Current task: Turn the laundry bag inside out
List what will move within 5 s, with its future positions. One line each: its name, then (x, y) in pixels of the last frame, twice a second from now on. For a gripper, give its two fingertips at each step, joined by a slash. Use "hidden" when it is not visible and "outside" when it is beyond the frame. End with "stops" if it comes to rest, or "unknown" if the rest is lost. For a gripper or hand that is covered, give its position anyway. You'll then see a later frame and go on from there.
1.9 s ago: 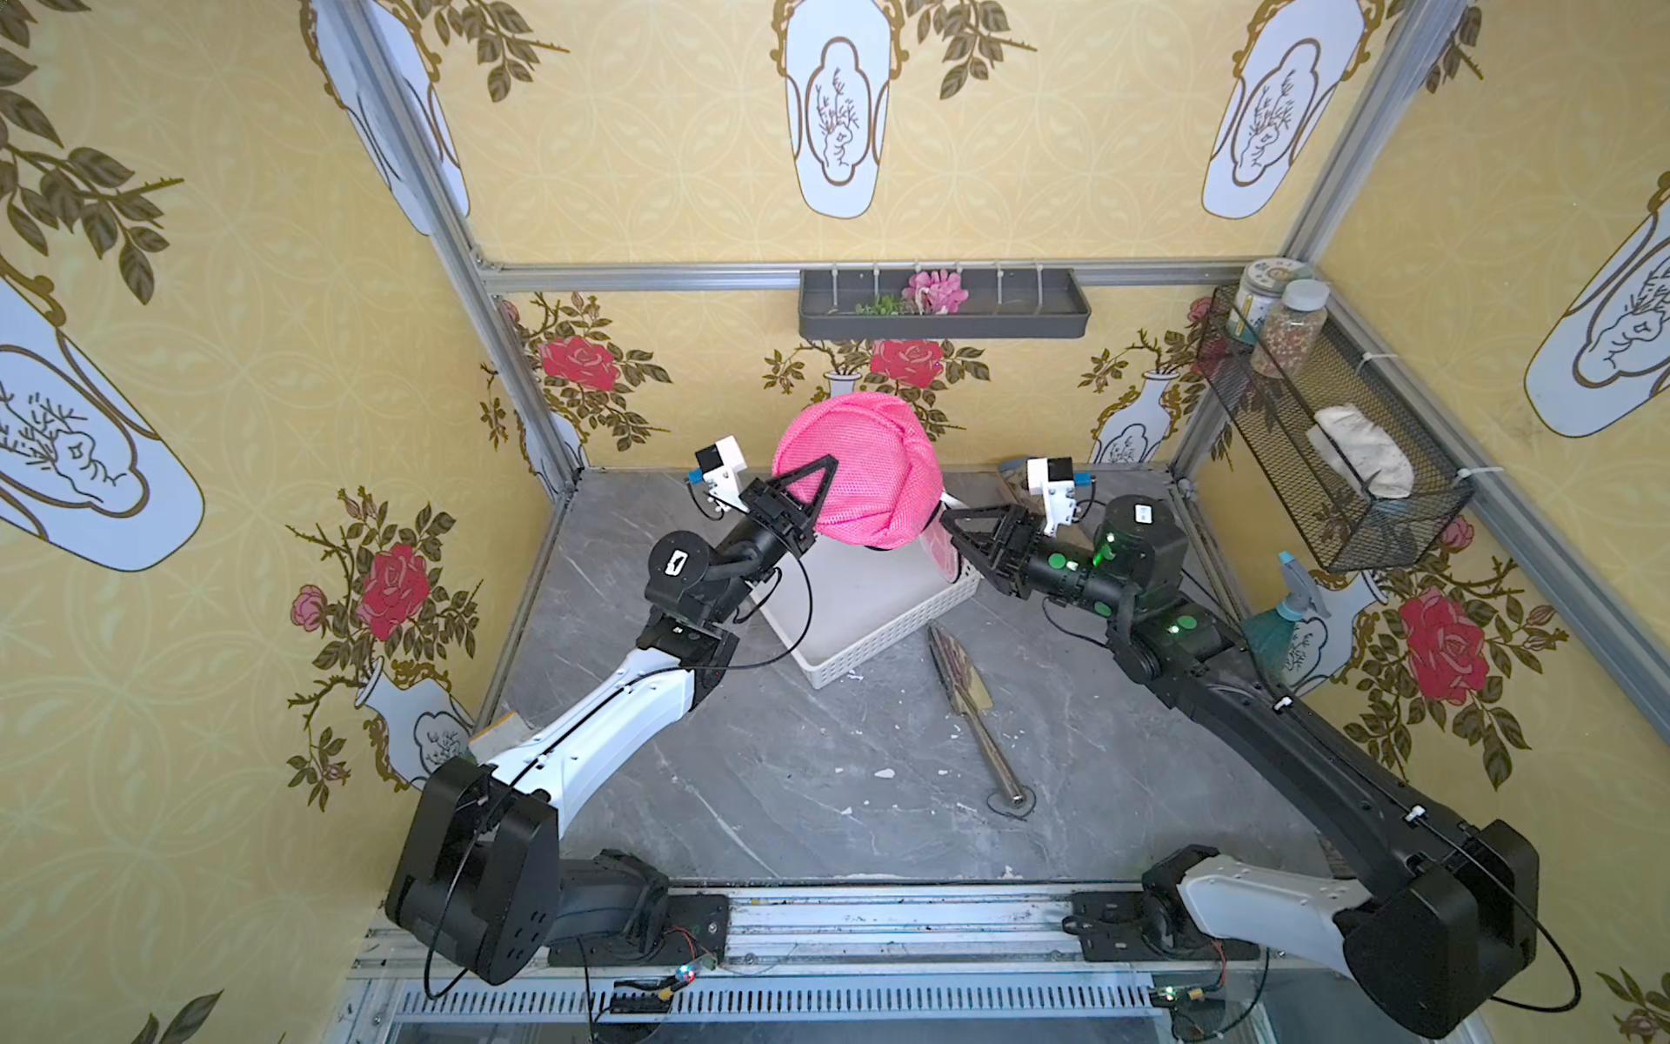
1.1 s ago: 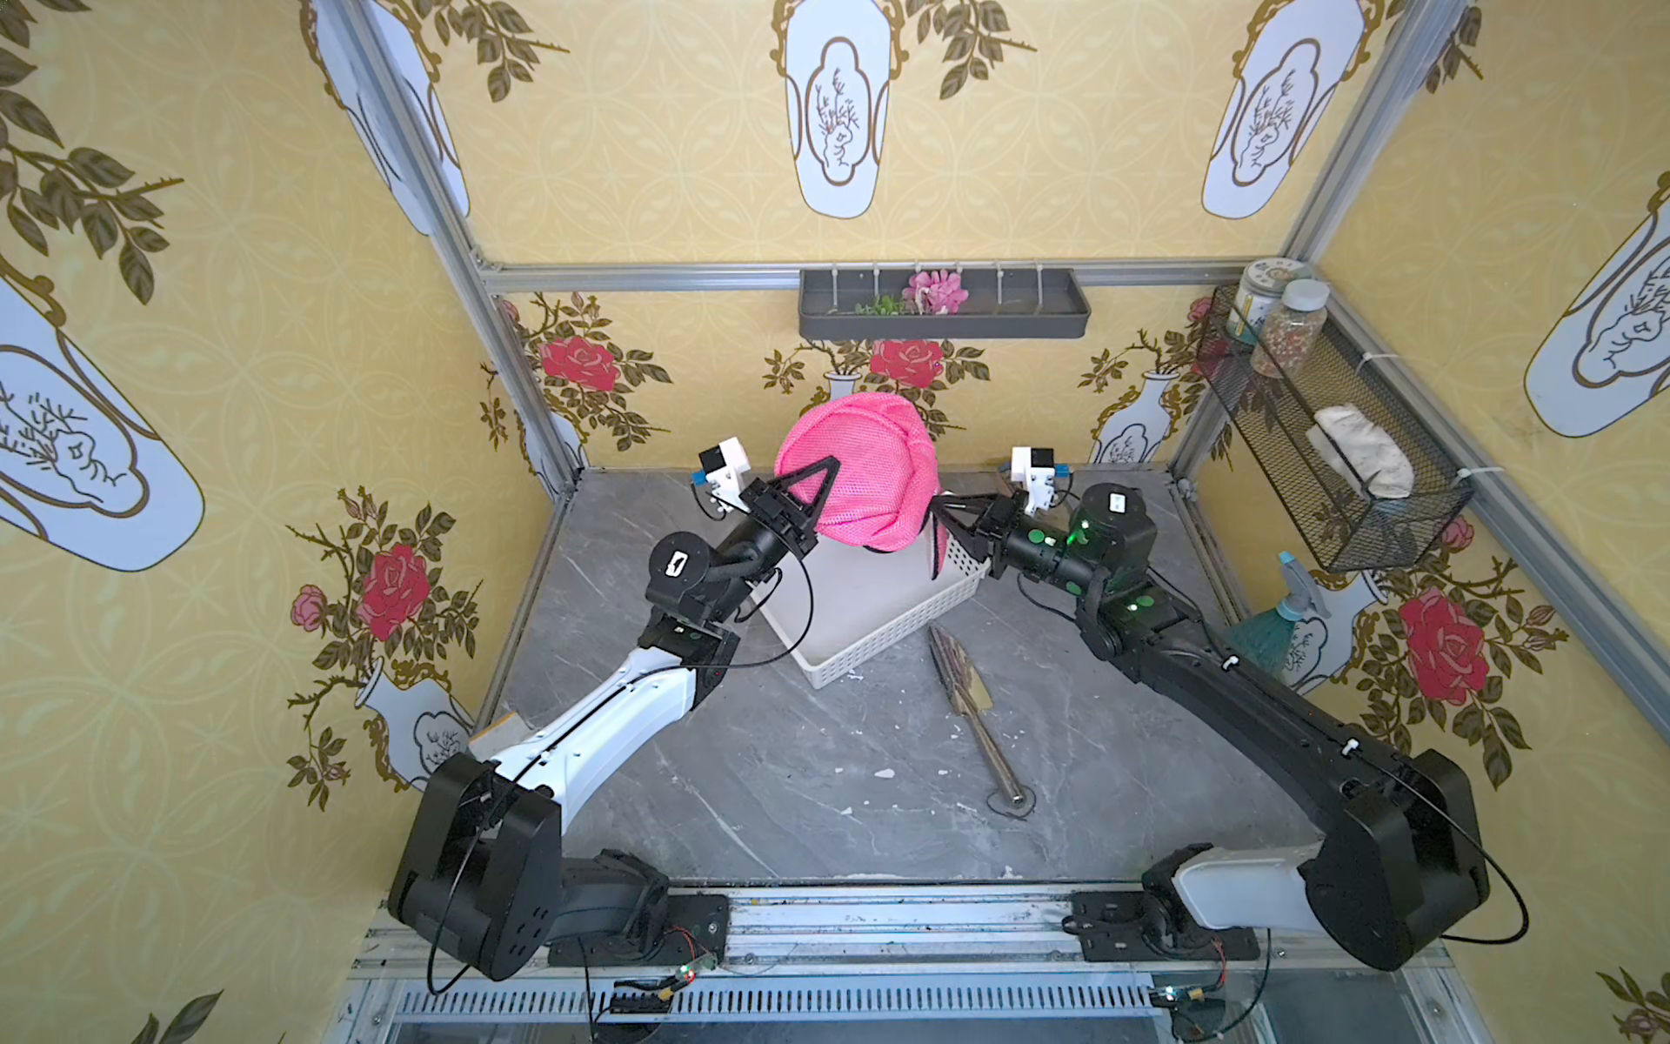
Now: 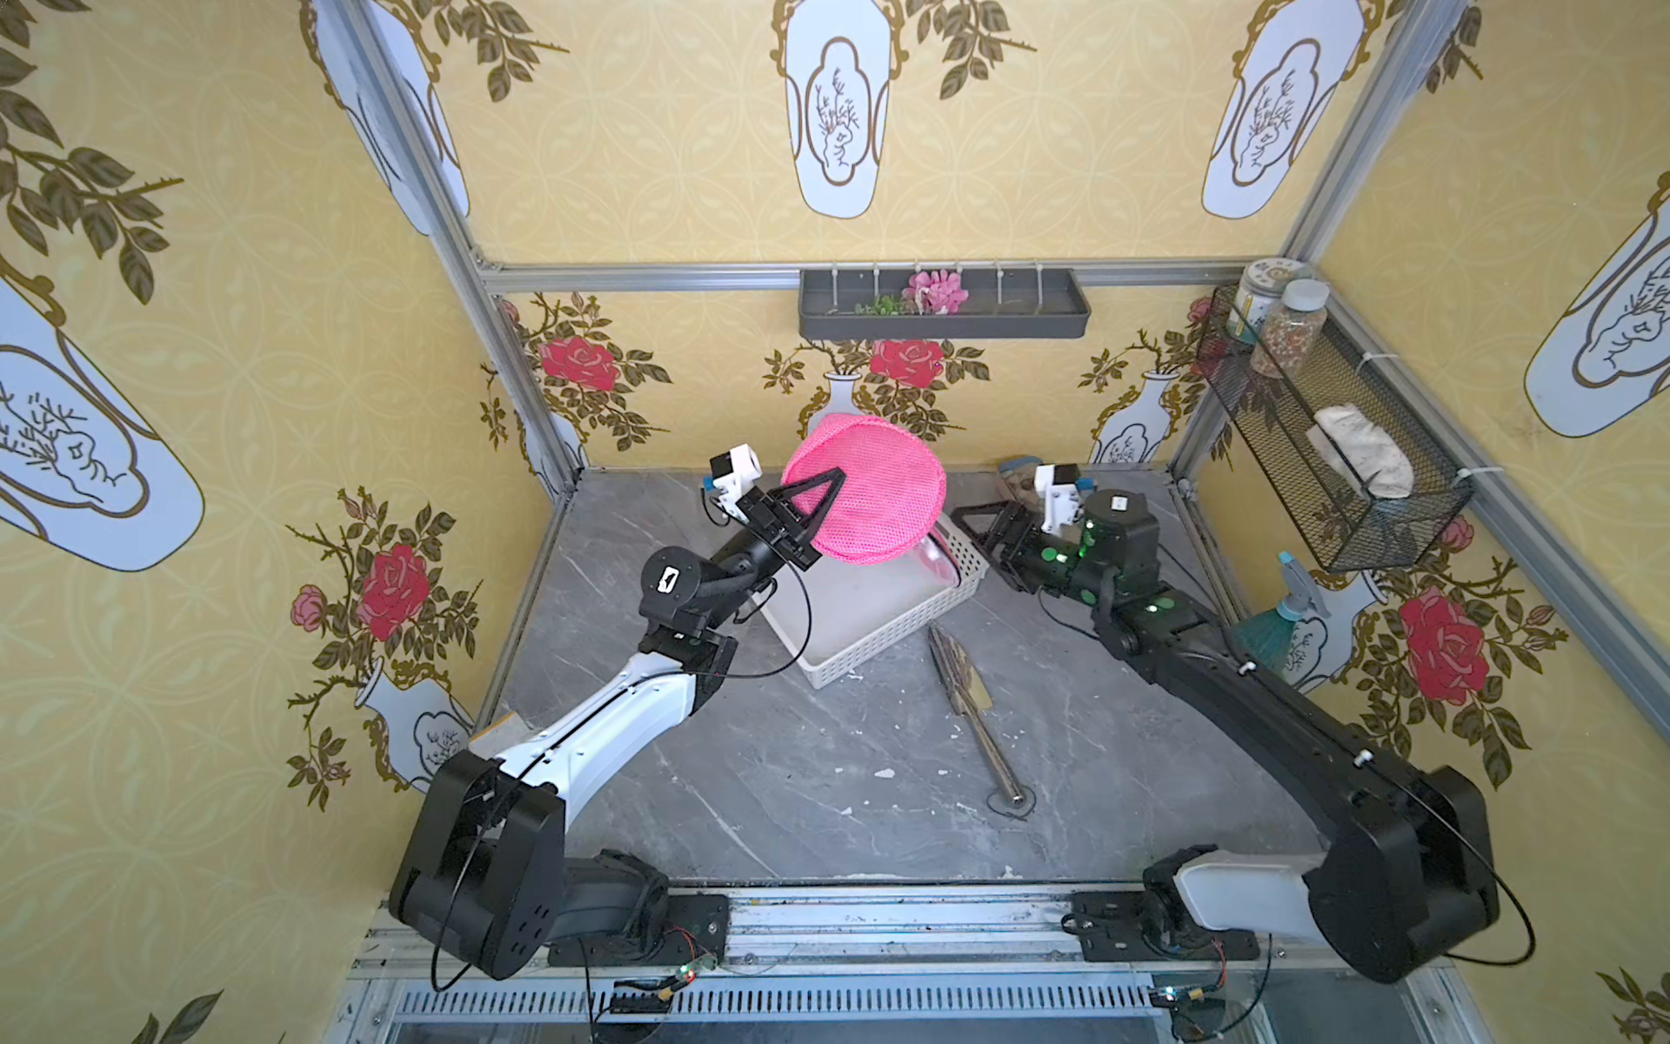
pink mesh laundry bag: (866, 491) (869, 522) (872, 569) (872, 577) (872, 579) (872, 579) (872, 579) (878, 552) (886, 539) (890, 532) (916, 532)
robot's left gripper: (842, 474)/(841, 472) (860, 509)/(861, 508) (870, 553)/(870, 552) (870, 563)/(871, 562) (871, 567)/(871, 567) (871, 568)/(871, 567) (873, 572)/(873, 572) (873, 540)/(873, 539) (874, 520)/(874, 519) (850, 504)/(859, 482) (815, 511)/(861, 530)
robot's right gripper: (955, 512)/(973, 537) (990, 558)/(1025, 542) (913, 535)/(934, 501) (885, 532)/(894, 516) (894, 509)/(902, 497) (885, 528)/(903, 500) (898, 493)/(906, 485) (952, 501)/(968, 509) (931, 497)/(936, 508) (932, 476)/(932, 477) (933, 467)/(935, 469)

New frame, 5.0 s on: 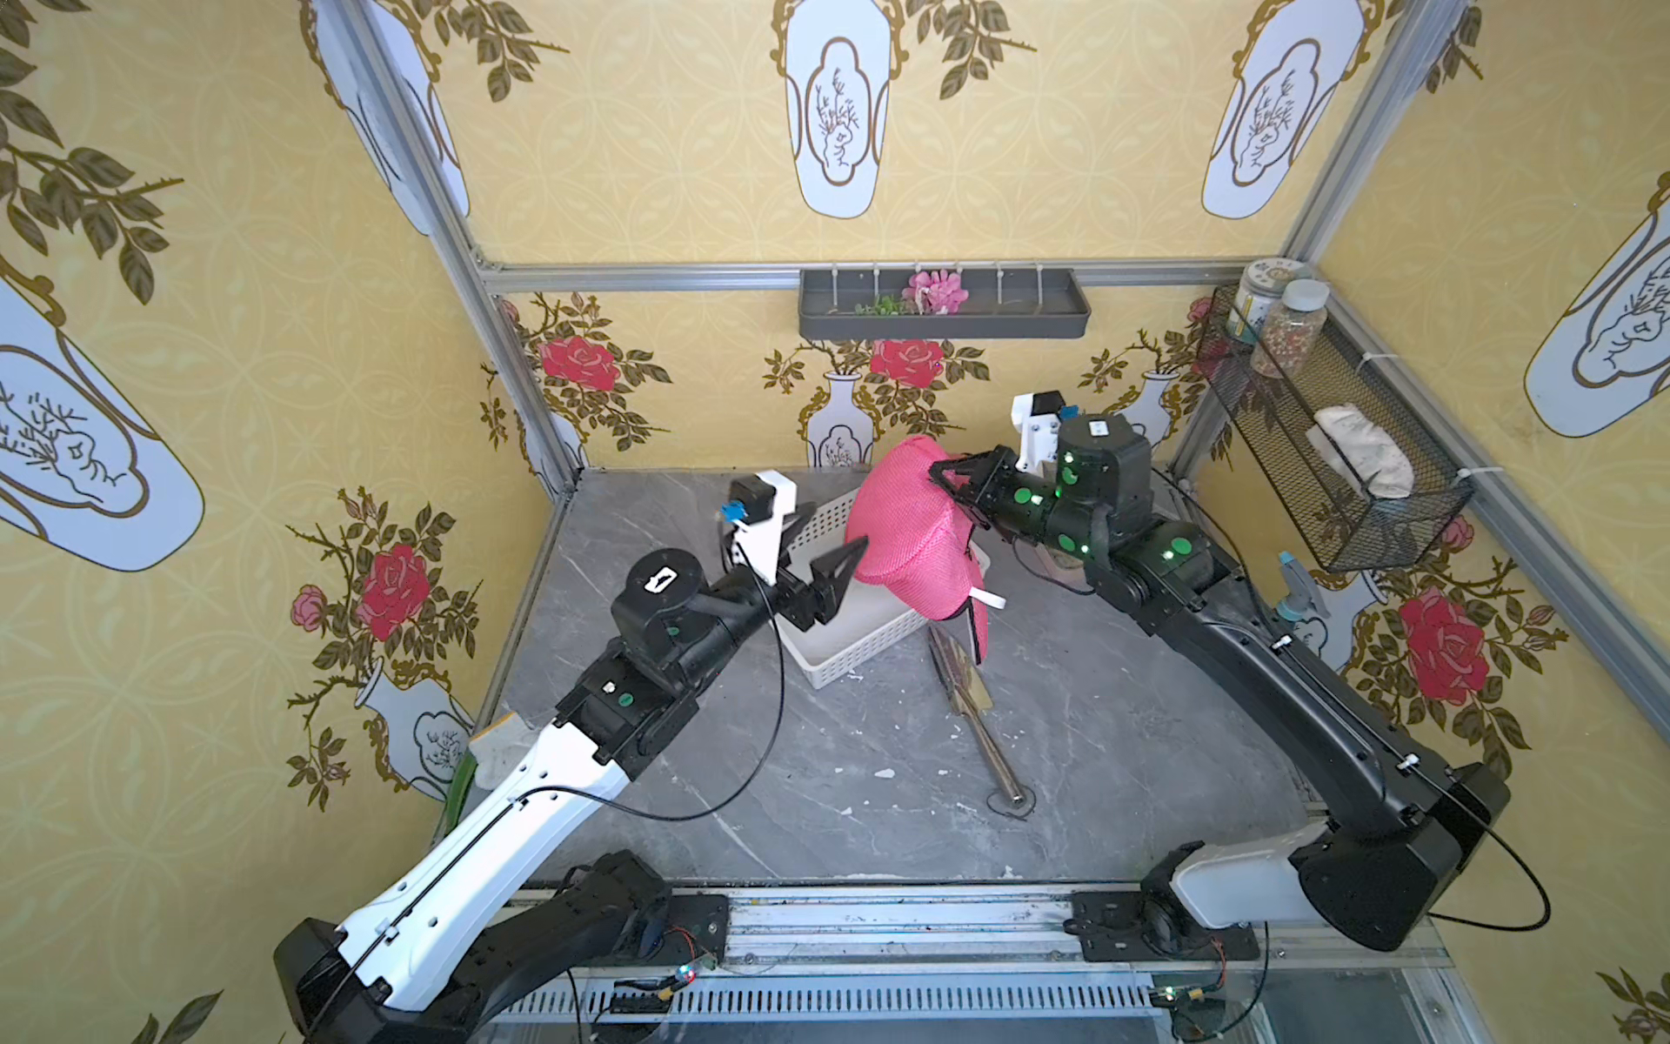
pink mesh laundry bag: (916, 532) (885, 540) (874, 540) (895, 572) (896, 572) (898, 572) (898, 569) (934, 559) (903, 569) (897, 561) (887, 559)
robot's left gripper: (815, 511)/(861, 530) (857, 498)/(907, 552) (860, 502)/(890, 535) (846, 477)/(849, 480) (840, 481)/(842, 483) (846, 485)/(849, 487) (838, 482)/(855, 498) (782, 493)/(839, 532) (856, 545)/(885, 593) (857, 554)/(879, 595) (845, 545)/(867, 579)
robot's right gripper: (933, 467)/(935, 469) (902, 473)/(903, 476) (903, 477)/(905, 480) (992, 479)/(1031, 498) (892, 601)/(914, 595) (907, 566)/(922, 560) (908, 547)/(909, 546) (913, 510)/(914, 510) (884, 533)/(885, 533) (864, 525)/(865, 525) (866, 530)/(867, 530)

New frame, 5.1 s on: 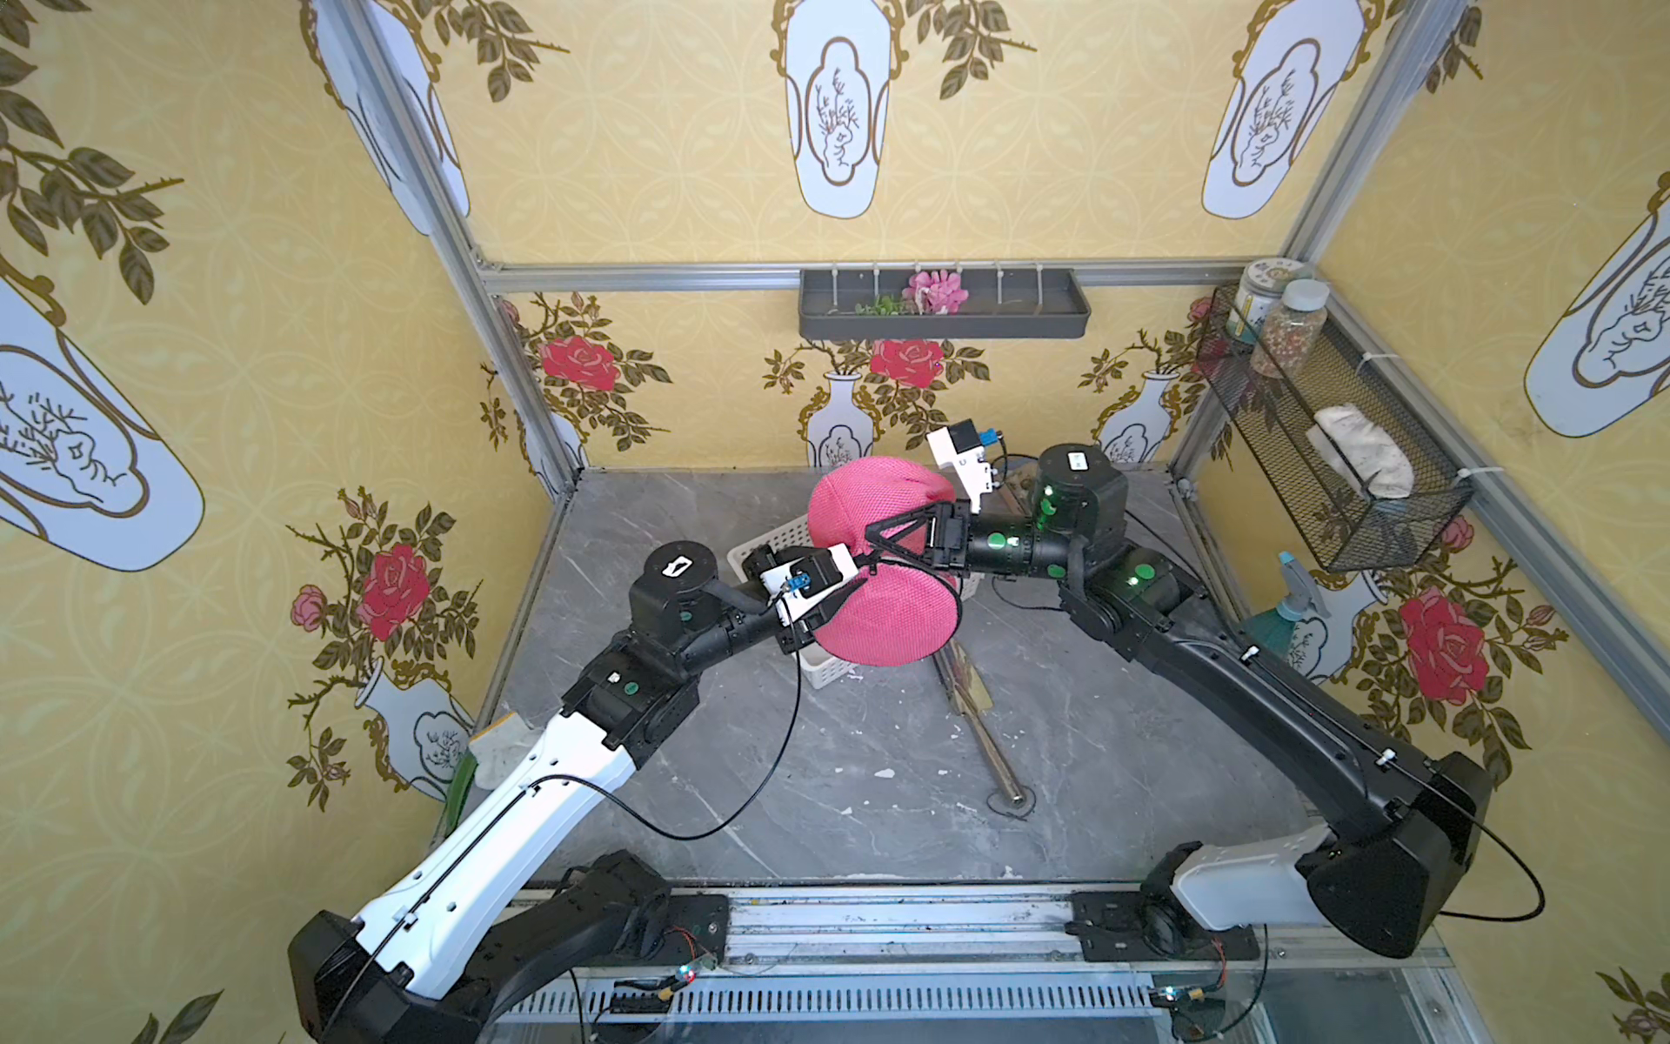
pink mesh laundry bag: (885, 559) (891, 568) (905, 599) (891, 615) (880, 628) (874, 633) (876, 632) (875, 606) (914, 573) (914, 579) (881, 601)
robot's left gripper: (848, 550)/(865, 577) (858, 564)/(859, 565) (867, 564)/(870, 567) (867, 568)/(870, 570) (866, 578)/(869, 580) (859, 586)/(862, 588) (856, 586)/(859, 587) (832, 574)/(835, 576) (816, 570)/(853, 593) (845, 553)/(885, 579) (860, 556)/(899, 577)
robot's right gripper: (866, 532)/(867, 533) (869, 532)/(869, 532) (946, 559)/(982, 548) (874, 631)/(899, 596) (868, 593)/(890, 564) (872, 578)/(885, 561) (885, 566)/(886, 565) (940, 553)/(940, 553) (961, 525)/(962, 525) (941, 529)/(942, 529) (895, 545)/(895, 544)

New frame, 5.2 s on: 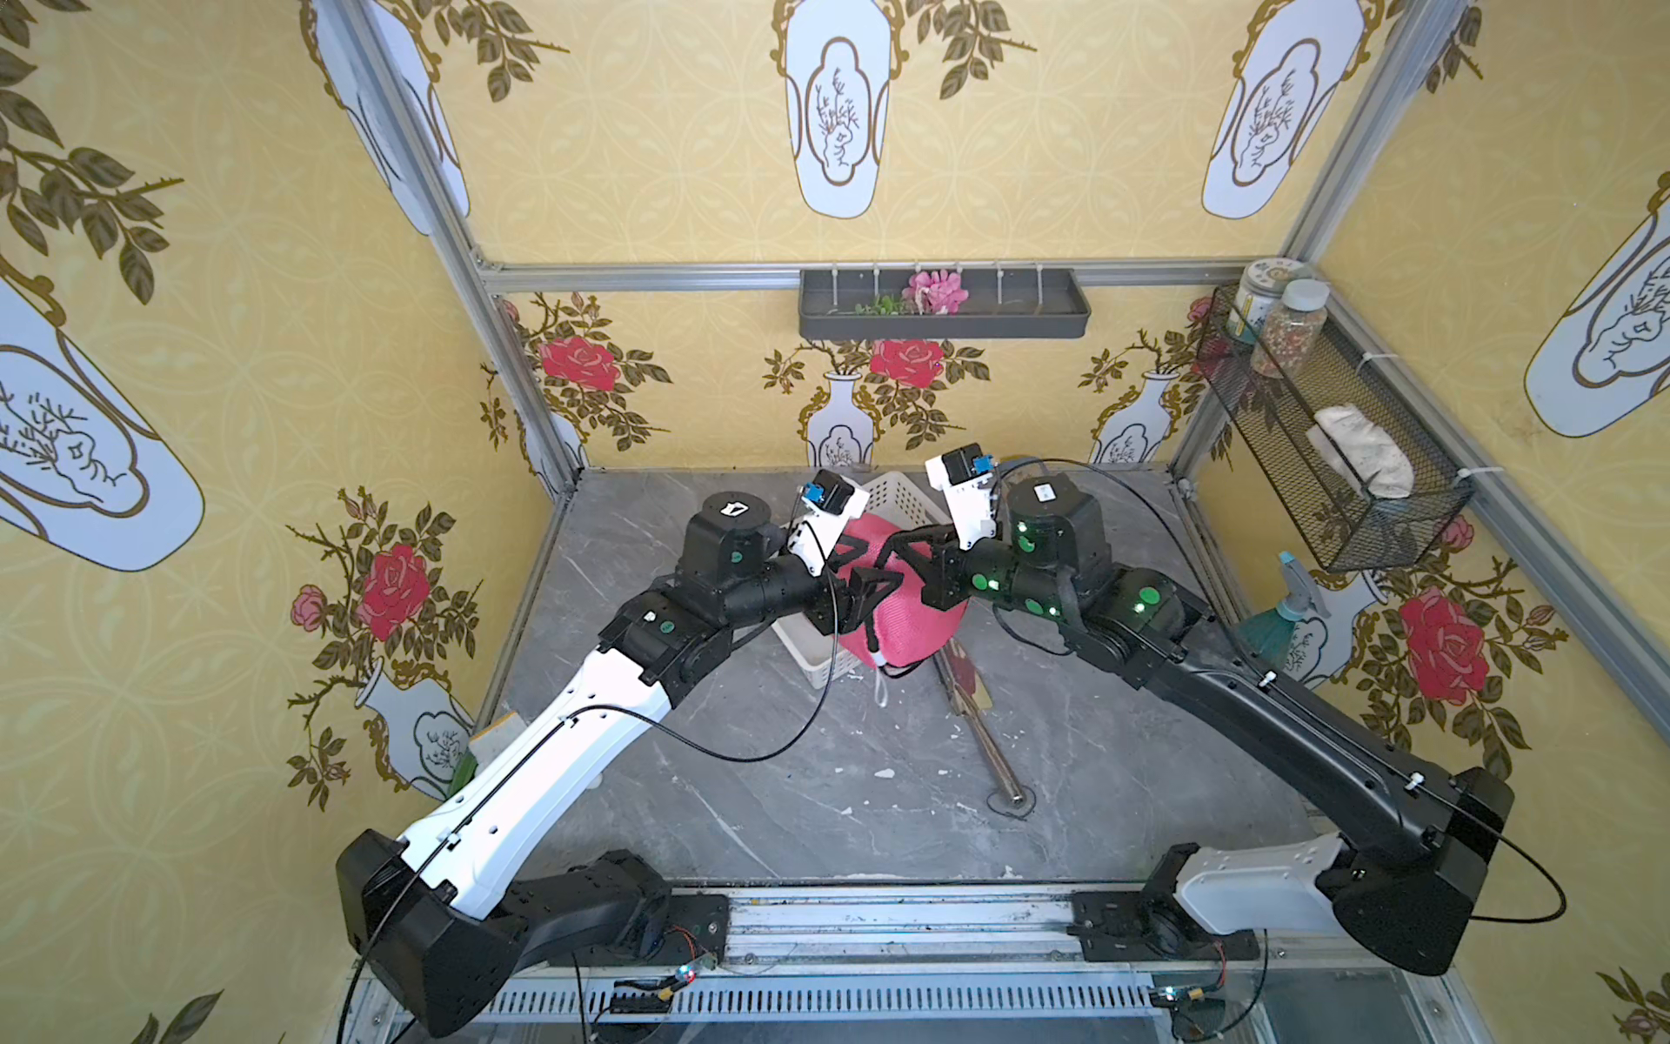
pink mesh laundry bag: (895, 592) (900, 587) (908, 576) (923, 564) (920, 567) (890, 580) (883, 552) (938, 563) (921, 558) (853, 530) (879, 535)
robot's left gripper: (868, 554)/(902, 572) (883, 564)/(886, 566) (868, 550)/(870, 551) (856, 537)/(890, 556) (871, 549)/(894, 564) (882, 553)/(895, 562) (883, 555)/(886, 557) (871, 544)/(884, 556) (876, 541)/(898, 560) (888, 564)/(889, 565) (883, 559)/(884, 561)
robot's right gripper: (893, 542)/(894, 542) (898, 539)/(899, 539) (975, 518)/(976, 517) (953, 506)/(954, 506) (908, 530)/(908, 530) (894, 535)/(895, 535) (944, 519)/(944, 519) (970, 514)/(971, 514) (914, 526)/(915, 526) (896, 536)/(896, 536) (970, 514)/(971, 514)

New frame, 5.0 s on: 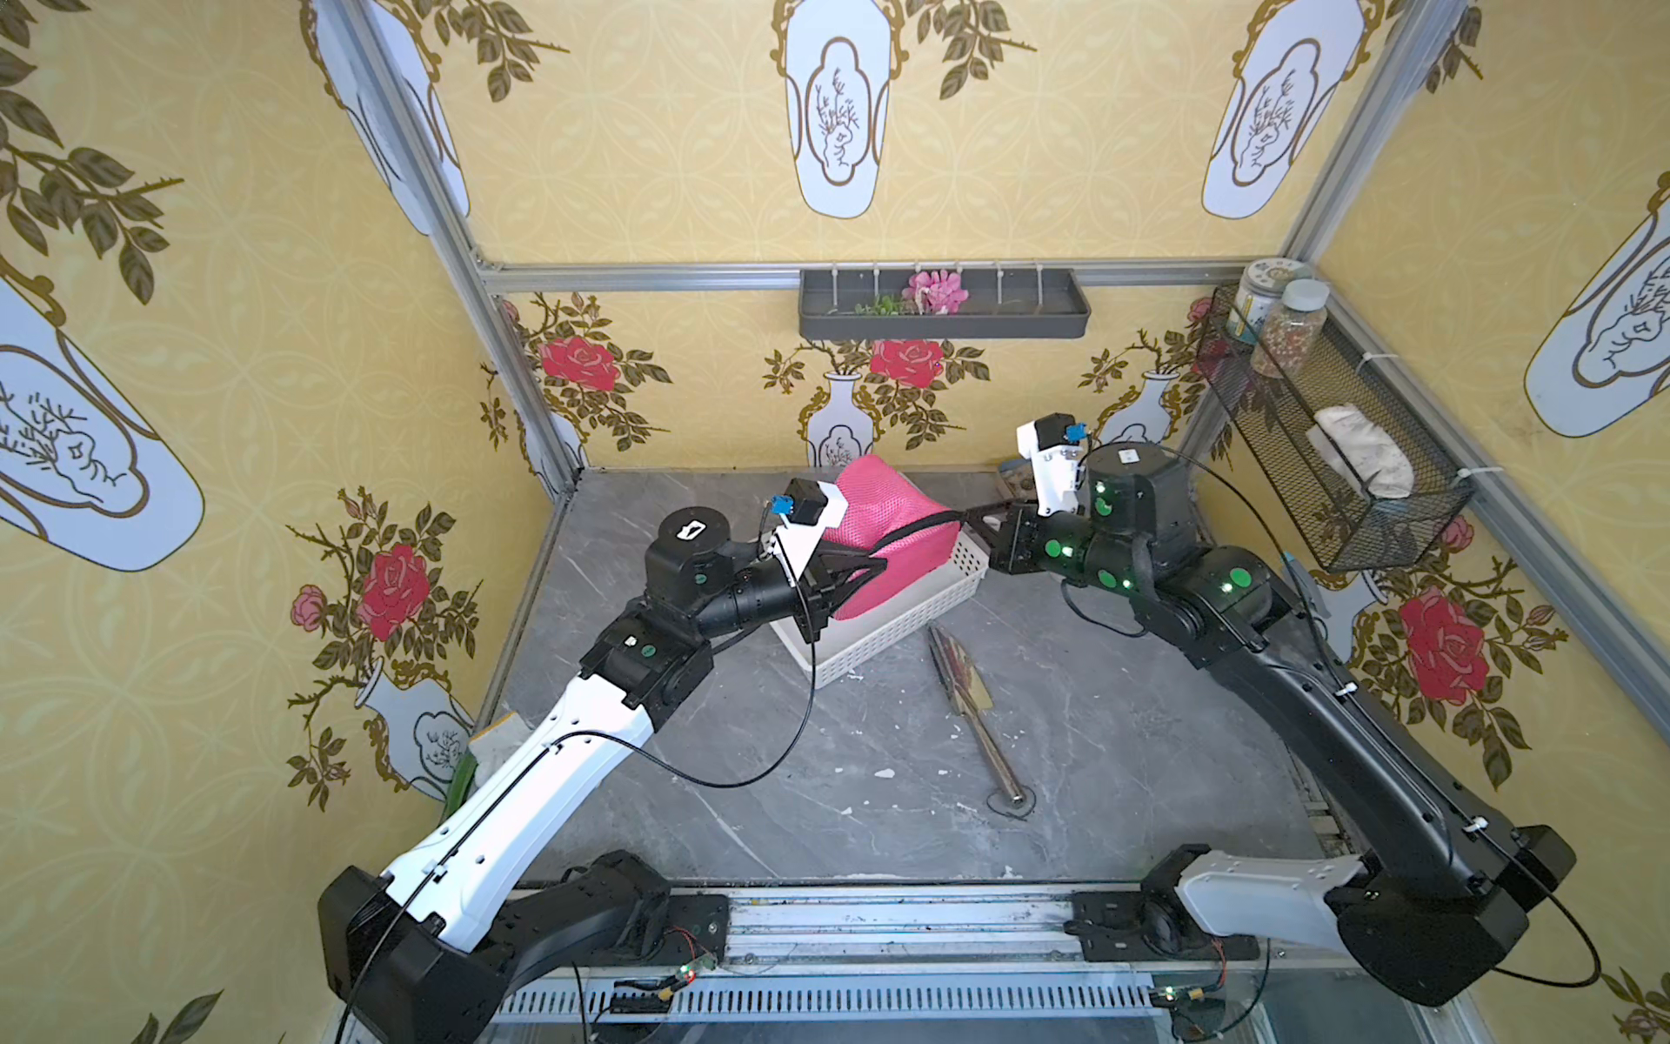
pink mesh laundry bag: (879, 535) (876, 538) (874, 553) (877, 600) (890, 624) (869, 717) (891, 728) (915, 729) (921, 741) stops
robot's left gripper: (883, 559)/(884, 561) (878, 556)/(880, 558) (883, 570)/(885, 572) (885, 621)/(886, 623) (884, 646)/(885, 649) (806, 573)/(844, 622) (748, 535)/(794, 536) (764, 557)/(806, 549) (816, 683)/(844, 666) (815, 690)/(845, 670) (788, 671)/(817, 648)
robot's right gripper: (970, 514)/(971, 514) (975, 518)/(976, 518) (961, 561)/(1002, 537) (909, 638)/(924, 592) (908, 643)/(908, 640) (881, 709)/(883, 708) (858, 694)/(859, 696) (921, 698)/(924, 702) (921, 681)/(938, 695) (903, 746)/(967, 735) (903, 736)/(950, 731)

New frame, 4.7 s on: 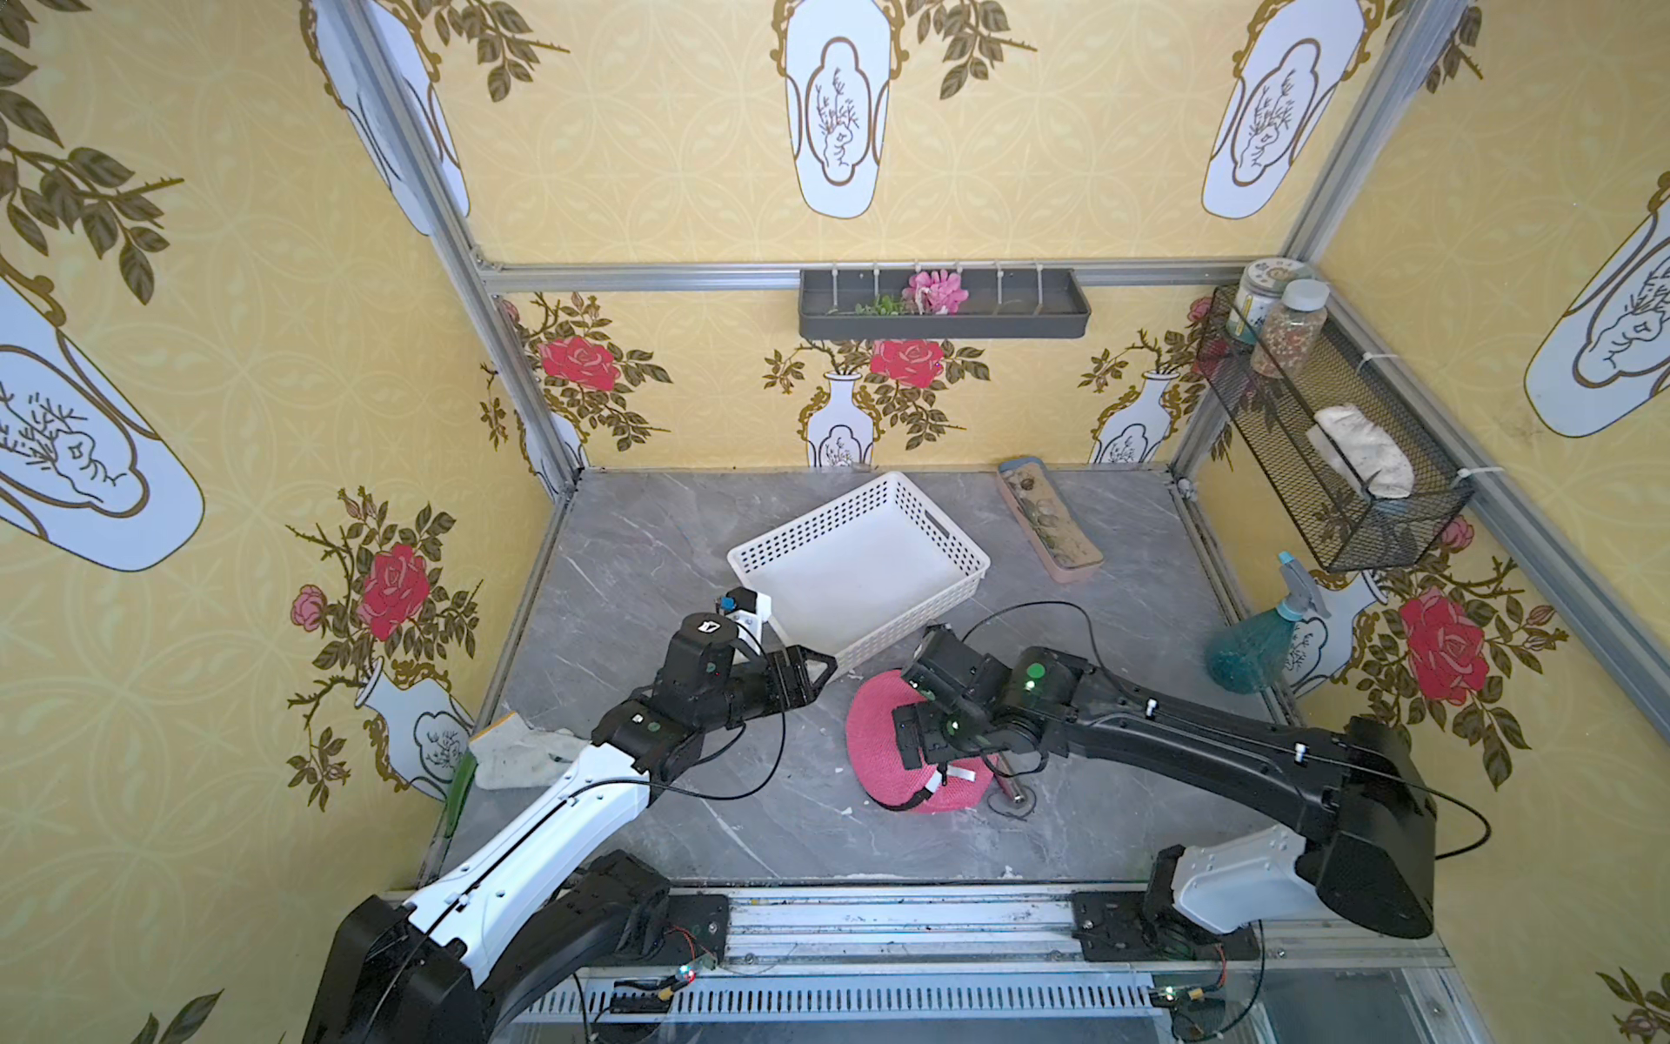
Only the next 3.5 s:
pink mesh laundry bag: (921, 741) (924, 739) (843, 728) stops
robot's left gripper: (802, 679)/(832, 657) (781, 666)/(810, 642) (793, 651)/(819, 636) (804, 707)/(825, 692) (820, 751)/(841, 739) (714, 626)/(768, 600) (626, 599)/(685, 573) (614, 658)/(670, 628)
robot's right gripper: (900, 742)/(968, 729) (903, 732)/(923, 730) (829, 713)/(830, 714) (843, 721)/(854, 731) (859, 711)/(886, 716) (1056, 615)/(1116, 639) (1078, 650)/(1140, 659) (1082, 637)/(1144, 646)

